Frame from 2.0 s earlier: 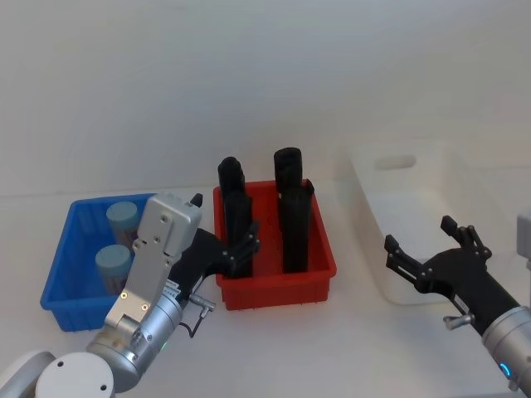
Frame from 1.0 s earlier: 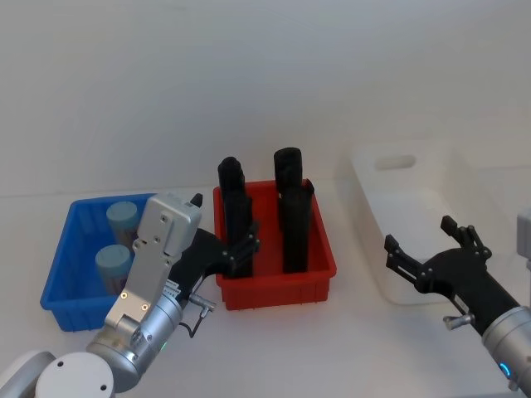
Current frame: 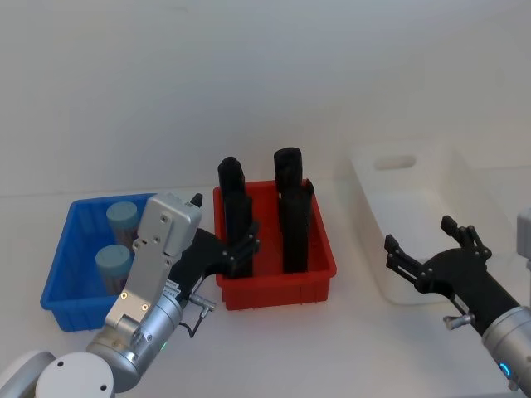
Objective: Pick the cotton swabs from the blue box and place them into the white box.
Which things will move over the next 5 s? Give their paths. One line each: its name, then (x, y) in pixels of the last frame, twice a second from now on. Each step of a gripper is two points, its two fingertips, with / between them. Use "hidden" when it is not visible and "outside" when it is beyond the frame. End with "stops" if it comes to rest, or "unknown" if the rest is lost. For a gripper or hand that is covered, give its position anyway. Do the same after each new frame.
cotton swab jar with blue lid: (115, 269) (115, 269) (115, 269) hidden (115, 269) (115, 269) (115, 267) (114, 266) (121, 253) (147, 227) (186, 213)
robot's left gripper: (198, 201)/(252, 226) (196, 203)/(250, 228) (179, 212)/(231, 231) (134, 227)/(186, 238) (99, 245)/(150, 250) (91, 253)/(140, 258) (87, 255)/(135, 259) (92, 256)/(124, 259) (99, 240)/(132, 245) (126, 204)/(159, 213) (170, 186)/(201, 201)

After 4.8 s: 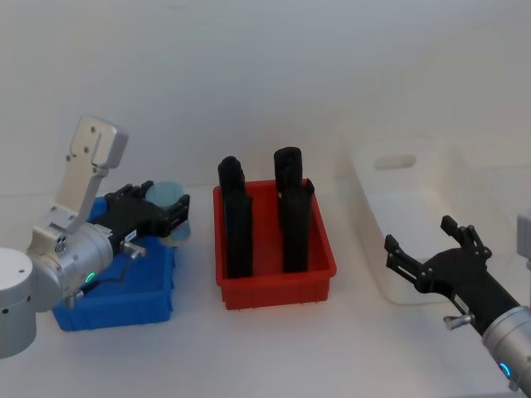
cotton swab jar with blue lid: (168, 214) (213, 212) (238, 216) (255, 219) (259, 221) (260, 221) (260, 220) (260, 220) (259, 219) (260, 215) (262, 211)
robot's left gripper: (149, 190)/(181, 203) (197, 185)/(227, 202) (232, 188)/(260, 207) (243, 189)/(270, 209) (246, 189)/(273, 210) (247, 189)/(274, 210) (247, 189)/(274, 210) (247, 189)/(274, 210) (247, 189)/(274, 210) (242, 186)/(279, 214) (240, 185)/(280, 216)
robot's right gripper: (389, 240)/(442, 221) (389, 240)/(442, 221) (389, 240)/(442, 221) (377, 244)/(430, 222) (337, 256)/(385, 224) (281, 272)/(323, 231) (259, 270)/(299, 227) (248, 261)/(288, 220) (246, 242)/(273, 217) (242, 236)/(267, 212) (248, 232)/(274, 209)

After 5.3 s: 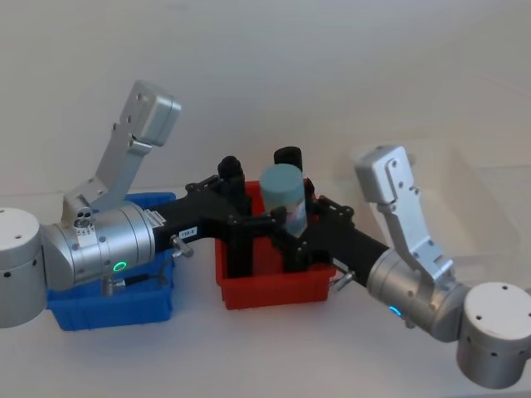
cotton swab jar with blue lid: (284, 201) (351, 182) (406, 176) (450, 178) (442, 210) (431, 254) (436, 267) stops
robot's left gripper: (240, 185)/(280, 216) (240, 185)/(280, 216) (240, 185)/(280, 216) (240, 185)/(280, 216) (240, 185)/(280, 216) (240, 185)/(280, 216) (240, 185)/(280, 216) (240, 185)/(280, 216) (234, 188)/(276, 218) (221, 192)/(268, 222) (208, 197)/(259, 224)
robot's right gripper: (268, 221)/(296, 201) (331, 200)/(361, 184) (399, 185)/(431, 176) (429, 191)/(461, 187) (427, 200)/(457, 197) (418, 203)/(456, 198) (413, 198)/(461, 191) (416, 189)/(465, 181) (413, 197)/(463, 187) (404, 216)/(455, 202) (392, 234)/(445, 216)

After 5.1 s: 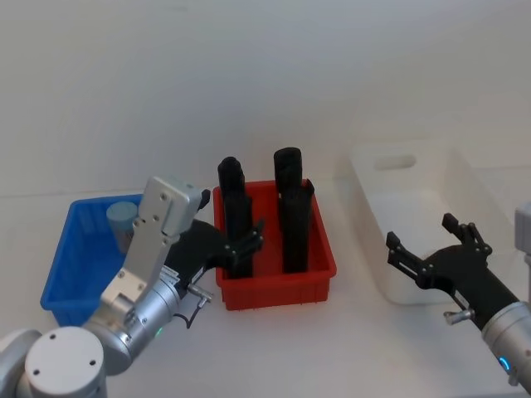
black folded umbrella: (295, 230) (295, 230) (295, 230) (295, 230) (295, 230) (295, 230) (295, 230) (295, 230) (295, 230) (296, 228) (300, 219)
robot's right gripper: (390, 237)/(444, 219) (388, 240)/(442, 221) (389, 240)/(442, 220) (382, 232)/(434, 211) (359, 216)/(407, 193) (330, 204)/(373, 179) (299, 210)/(336, 182) (289, 217)/(323, 189) (281, 220)/(313, 193) (281, 212)/(306, 191) (284, 204)/(302, 191)

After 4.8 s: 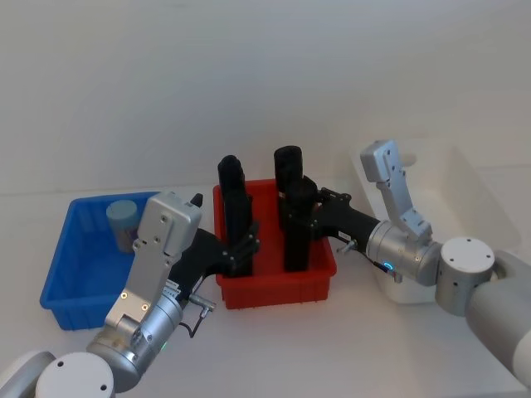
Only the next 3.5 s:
black folded umbrella: (299, 224) (302, 210) (319, 178) (351, 151) (376, 163) (390, 199) (403, 235) (392, 235)
robot's right gripper: (284, 207)/(302, 192) (288, 190)/(305, 177) (305, 159)/(325, 147) (341, 126)/(364, 115) (394, 115)/(421, 106) (423, 127)/(450, 119) (416, 143)/(458, 131) (412, 146)/(463, 131)

